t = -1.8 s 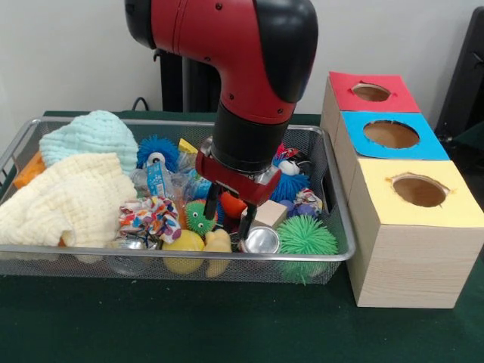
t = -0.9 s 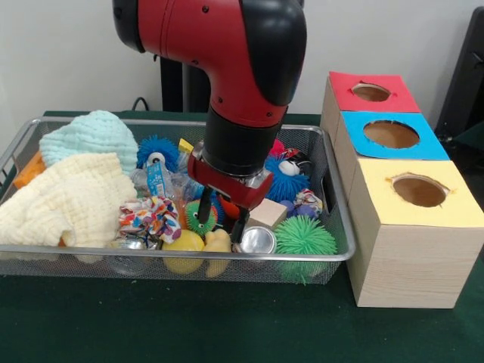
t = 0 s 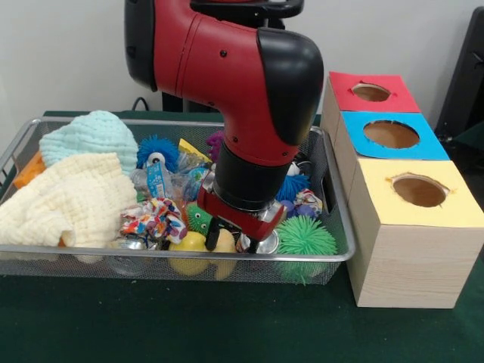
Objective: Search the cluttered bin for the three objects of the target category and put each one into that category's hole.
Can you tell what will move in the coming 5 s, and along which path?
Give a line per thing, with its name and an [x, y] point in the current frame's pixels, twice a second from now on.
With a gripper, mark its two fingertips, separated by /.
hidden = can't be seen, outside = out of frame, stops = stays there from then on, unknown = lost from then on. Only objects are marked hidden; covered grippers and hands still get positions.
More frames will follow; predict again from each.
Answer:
yellow rubber duck: [223, 253] [224, 253] [222, 254] [220, 254] [217, 255] [215, 255] [215, 255] [215, 253] [214, 254] [209, 258] [204, 256]
gripper: [234, 264]/[209, 250] [234, 264]/[209, 250] [216, 258]/[216, 258] [209, 258]/[209, 258] [203, 258]/[203, 258] [201, 261]/[201, 261] [214, 265]/[194, 254] [219, 265]/[196, 251] [217, 272]/[193, 260] [213, 274]/[188, 264] [206, 274]/[189, 269]

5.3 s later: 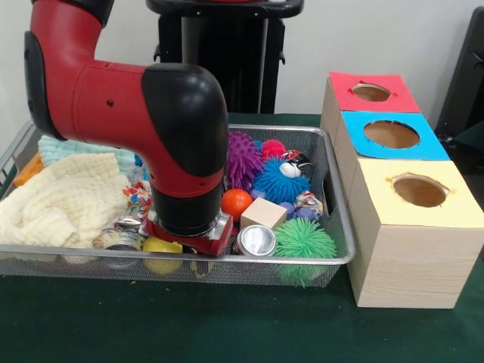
yellow rubber duck: [201, 256] [200, 256] [201, 248] [200, 209] [191, 171] [186, 150] [195, 144] [214, 135] [235, 109] [252, 66] [264, 62]
gripper: [191, 271]/[191, 271] [190, 271]/[190, 271] [191, 266]/[191, 266] [190, 216]/[190, 216] [177, 182]/[177, 182] [171, 162]/[171, 162] [182, 157]/[182, 157] [205, 151]/[205, 151] [231, 121]/[231, 121] [242, 80]/[242, 80] [258, 75]/[258, 75]

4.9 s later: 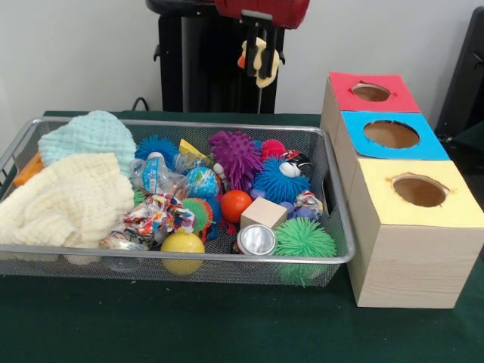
yellow rubber duck: [260, 62] [284, 60] [314, 58] [325, 62] [322, 64] [344, 60] [360, 59] [354, 63] [340, 67] [341, 64] [355, 58]
gripper: [254, 76]/[254, 76] [280, 73]/[280, 73] [314, 72]/[314, 72] [320, 79]/[320, 79] [317, 78]/[317, 78] [344, 73]/[344, 73] [360, 75]/[360, 75] [350, 77]/[350, 77] [334, 81]/[334, 81] [334, 77]/[334, 77] [355, 69]/[355, 69]

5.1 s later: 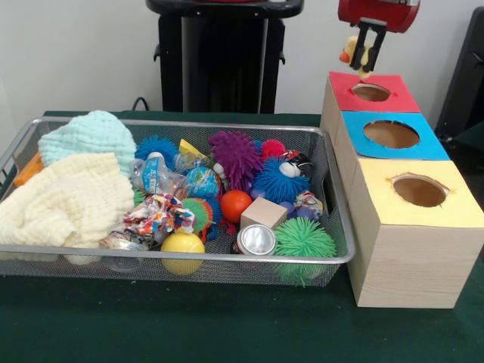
yellow rubber duck: [358, 57] [360, 57] [361, 62] [368, 63] [375, 64] hidden hidden hidden hidden hidden hidden
gripper: [356, 69]/[356, 69] [357, 69]/[357, 69] [357, 75]/[357, 75] [364, 78]/[364, 78] [372, 77]/[371, 77] [382, 79]/[356, 74] [378, 78]/[352, 73] [375, 78]/[349, 72] [331, 75]/[304, 67] [275, 71]/[250, 63] [214, 67]/[191, 56]

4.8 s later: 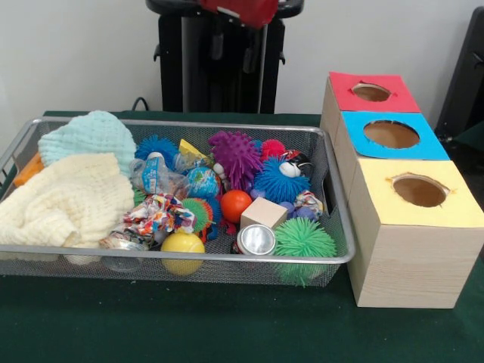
purple spiky ball: [235, 159] [235, 159] [235, 159] [235, 159] [235, 159] [235, 159] [235, 159] [236, 160] [227, 165] [227, 166] [236, 166]
globe ball: [203, 184] [203, 184] [203, 184] [203, 184] [203, 184] [203, 184] [203, 184] [203, 184] [195, 189] [195, 191] [207, 187]
gripper: [239, 68]/[214, 58] [199, 68]/[177, 57] [195, 74]/[172, 63] [185, 74]/[185, 74] [181, 82]/[181, 82] [183, 119]/[183, 119] [198, 138]/[198, 138] [204, 154]/[204, 154] [183, 175]/[183, 175] [180, 169]/[180, 169] [223, 179]/[223, 179]

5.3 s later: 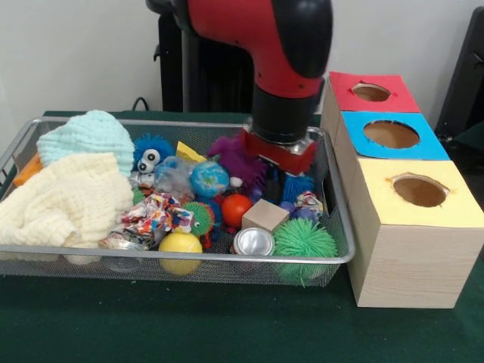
purple spiky ball: [237, 163] [229, 168] [225, 170] [222, 172] stops
globe ball: [209, 179] [200, 182] [190, 181] [183, 179] stops
wooden cube: [265, 219] [261, 226] [245, 227] [237, 225] stops
crushed soda can: [253, 248] [237, 249] [229, 250] stops
multicoloured spiky caterpillar toy: hidden [252, 150] [252, 150] [252, 150] [252, 150] [252, 150] [251, 154] [248, 157] [249, 160] [254, 161] [260, 160]
gripper: [266, 196]/[266, 196] [301, 225]/[301, 225] [229, 204]/[229, 204] [190, 153]/[190, 153] [208, 119]/[208, 119] [246, 123]/[246, 123] [239, 145]/[239, 145] [235, 155]/[235, 155] [237, 165]/[237, 165] [248, 169]/[248, 169] [260, 174]/[260, 174]

